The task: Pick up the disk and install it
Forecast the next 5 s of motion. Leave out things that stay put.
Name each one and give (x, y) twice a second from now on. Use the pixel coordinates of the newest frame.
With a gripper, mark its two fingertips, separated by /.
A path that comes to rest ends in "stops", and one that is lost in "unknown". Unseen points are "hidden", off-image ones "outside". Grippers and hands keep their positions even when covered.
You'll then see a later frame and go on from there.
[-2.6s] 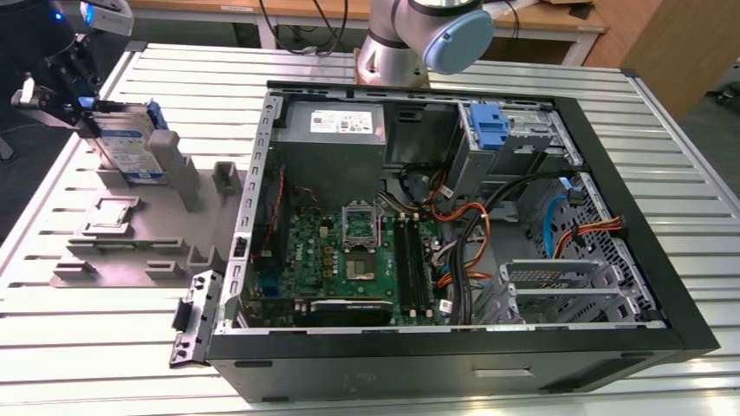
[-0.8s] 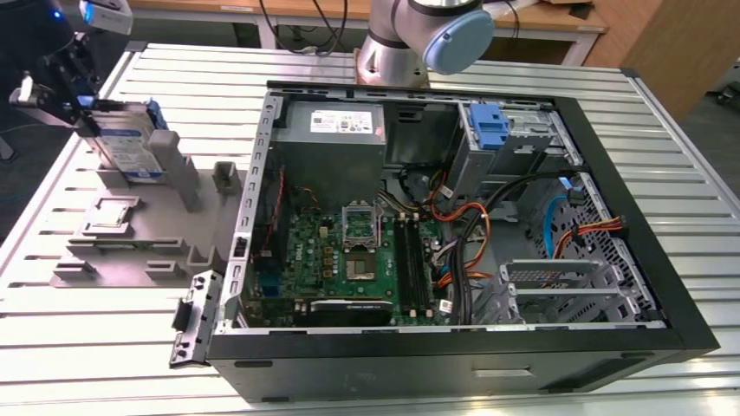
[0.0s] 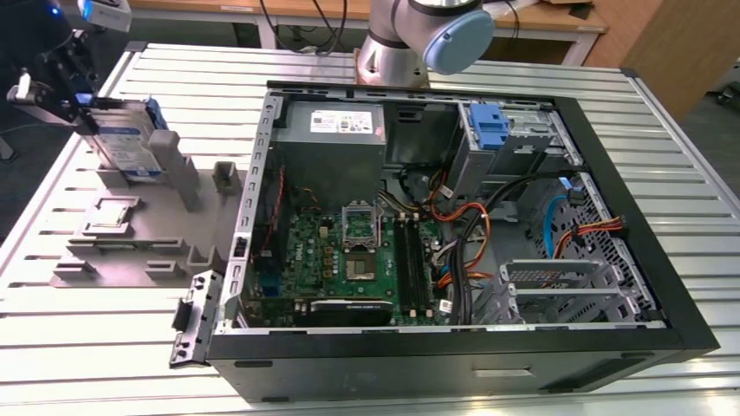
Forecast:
hard disk in blue caddy: (131, 141) (131, 140) (130, 138) (129, 137) (127, 134) (126, 133) (125, 131) (125, 129) (124, 127) stops
gripper: (97, 118)/(89, 133) (96, 116)/(88, 131) (95, 115)/(87, 129) (94, 113)/(86, 128) (93, 111)/(85, 126) (92, 109)/(83, 124) (91, 107)/(82, 122) (90, 105)/(81, 120) (89, 103)/(80, 118) stops

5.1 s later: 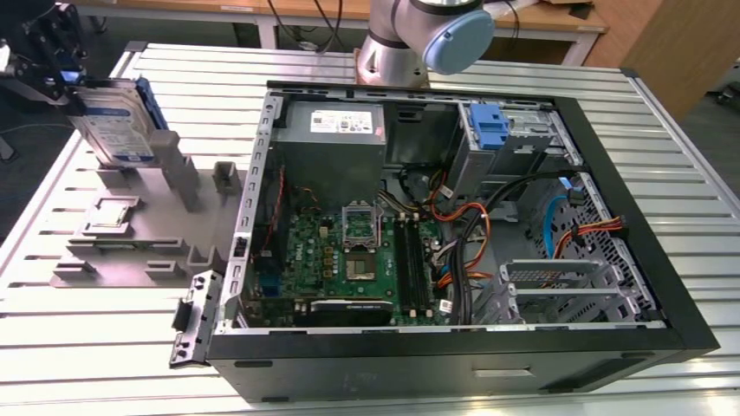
hard disk in blue caddy: (121, 124) (121, 122) (120, 122) (119, 118) (117, 114) (116, 112) (115, 111) stops
gripper: (86, 98)/(76, 113) (85, 97)/(76, 112) (85, 97)/(75, 112) (83, 94)/(74, 109) (80, 88)/(70, 103) (80, 88)/(70, 103) (79, 87)/(69, 102) (78, 85)/(68, 100) (75, 81)/(65, 96) stops

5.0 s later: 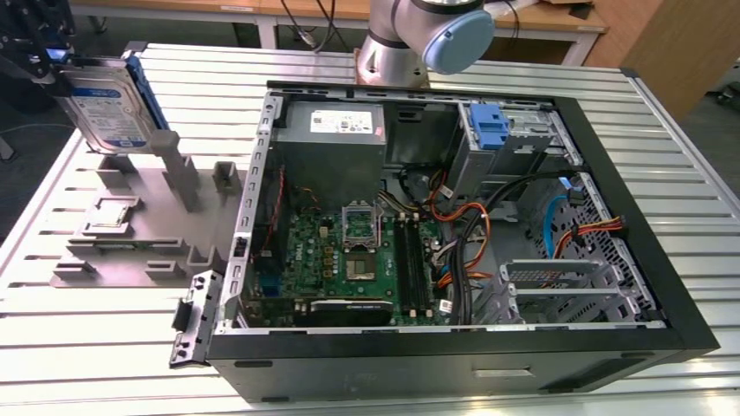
hard disk in blue caddy: (112, 106) (112, 106) (112, 105) (111, 103) (111, 101) (109, 99) (108, 98) (108, 98) (107, 95) (105, 91) (104, 89)
gripper: (74, 79)/(64, 95) (74, 79)/(64, 94) (74, 79)/(64, 94) (73, 77)/(63, 92) (71, 74)/(61, 89) (70, 72)/(59, 87) (69, 71)/(58, 86) (69, 71)/(58, 86) (67, 69)/(56, 84) (64, 65)/(53, 79) (63, 62)/(52, 77)

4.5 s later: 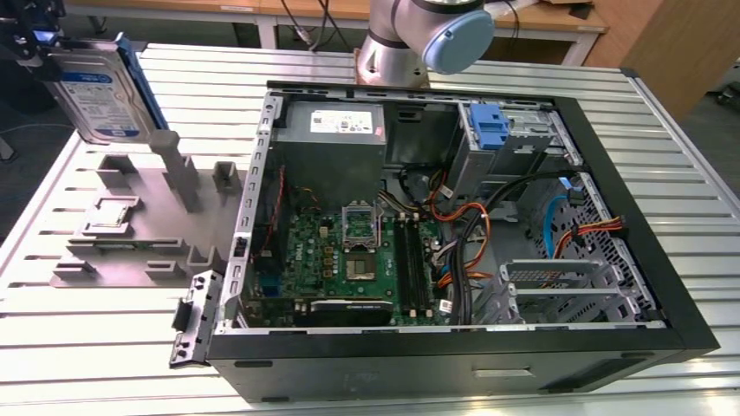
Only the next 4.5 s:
hard disk in blue caddy: (105, 91) (104, 89) (103, 87) (102, 85) (101, 83) (100, 82) stops
gripper: (64, 65)/(53, 79) (63, 62)/(52, 77) (61, 60)/(50, 75) (60, 57)/(49, 72) (58, 55)/(47, 70) (57, 53)/(46, 68) (56, 51)/(45, 66) stops

